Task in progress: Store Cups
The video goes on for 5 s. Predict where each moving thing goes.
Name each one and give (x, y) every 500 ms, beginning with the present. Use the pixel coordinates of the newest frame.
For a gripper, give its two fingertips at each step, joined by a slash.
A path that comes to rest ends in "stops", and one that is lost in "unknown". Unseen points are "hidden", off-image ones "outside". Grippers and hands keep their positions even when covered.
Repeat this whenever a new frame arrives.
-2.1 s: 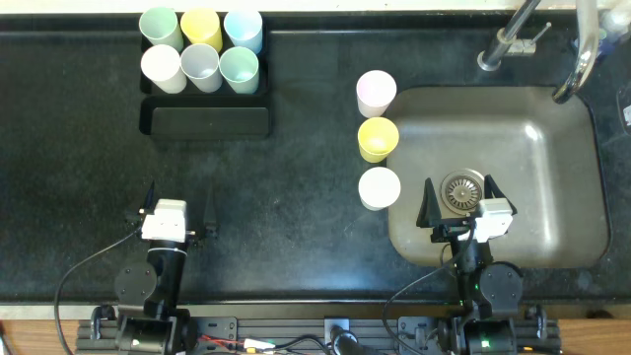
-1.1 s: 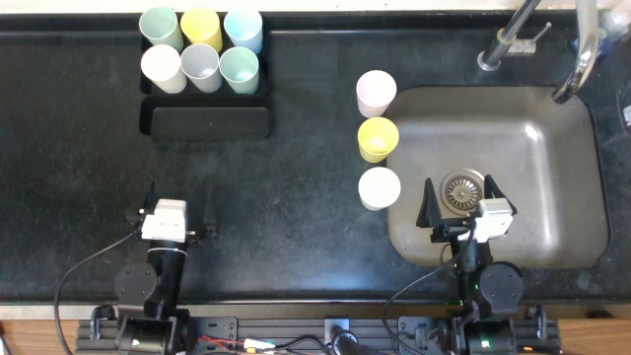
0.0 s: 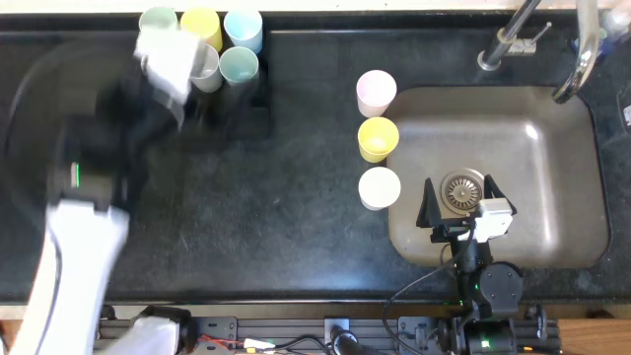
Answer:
pink cup: (376, 93) (376, 93) (376, 93) (376, 93) (376, 93) (368, 93) (258, 84) (148, 108) (154, 104) (160, 106) (164, 108)
robot's left gripper: (202, 47)/(253, 79) (322, 53)/(373, 55) (327, 80)/(373, 71) (325, 97)/(370, 88) (326, 98)/(370, 90) (350, 92)/(351, 92) (173, 46)/(173, 45) (126, 125)/(126, 125) (137, 118)/(137, 118) (145, 126)/(145, 126) (132, 145)/(159, 106)

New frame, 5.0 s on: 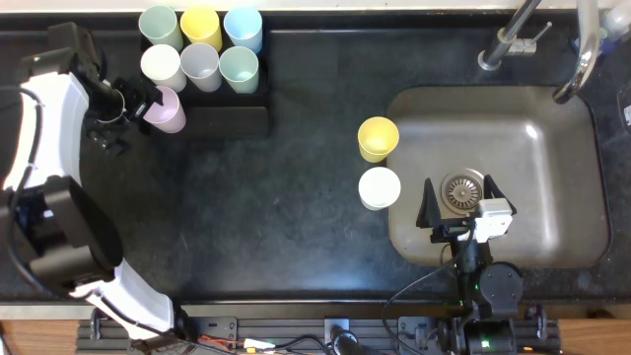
yellow cup: (378, 139) (378, 139) (378, 139) (378, 139) (373, 140) (315, 125) (224, 98) (202, 103) (203, 107) (205, 108) (207, 109)
robot's left gripper: (132, 145)/(159, 106) (286, 99)/(336, 86) (330, 149)/(378, 139) (325, 153)/(371, 140) (327, 151)/(370, 138) (346, 143)/(347, 143) (208, 110)/(209, 110) (186, 119)/(186, 119) (180, 117)/(180, 116) (189, 120)/(189, 119) (175, 135)/(199, 104)

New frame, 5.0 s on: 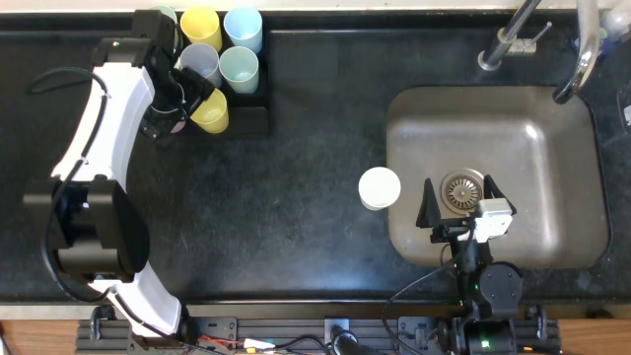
white cup: (379, 188) (379, 188) (379, 188) (379, 188) (379, 188) (379, 188) (379, 188) (379, 188) (379, 188) (369, 175) (322, 111)
robot's left gripper: (175, 135)/(199, 104) (131, 133)/(172, 93) (128, 181)/(187, 182) (151, 182)/(204, 186) stops
robot's right gripper: (432, 181)/(487, 178) (432, 181)/(487, 178) (432, 181)/(487, 178) (432, 181)/(487, 178) (432, 181)/(487, 178) (432, 181)/(487, 178) (441, 183)/(502, 177) (406, 194)/(456, 170) (397, 193)/(437, 165) (392, 189)/(429, 164) (396, 157)/(396, 157)

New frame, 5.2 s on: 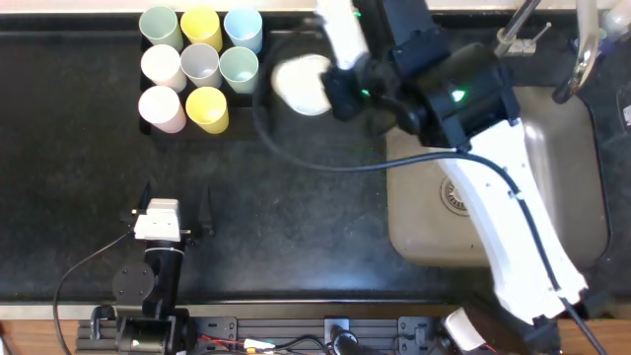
white cup: (303, 85) (269, 92) (250, 99) (253, 108) (254, 114) (251, 111) stops
robot's right gripper: (355, 86)/(355, 86) (271, 84)/(271, 84) (270, 90)/(270, 90) (270, 103)/(270, 103) (273, 104)/(273, 104) (258, 118)/(291, 86) (288, 54)/(335, 27) (507, 85)/(580, 100) (458, 162)/(521, 166) (440, 171)/(495, 175) (451, 176)/(507, 182)

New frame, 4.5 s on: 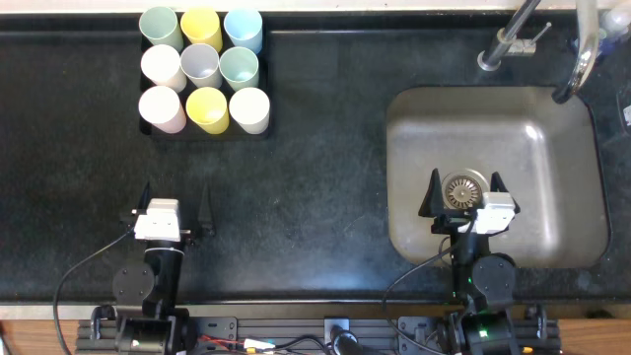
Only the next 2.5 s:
robot's right gripper: (440, 171)/(495, 175) (451, 176)/(507, 182) (451, 176)/(507, 182) (430, 181)/(484, 178) stops

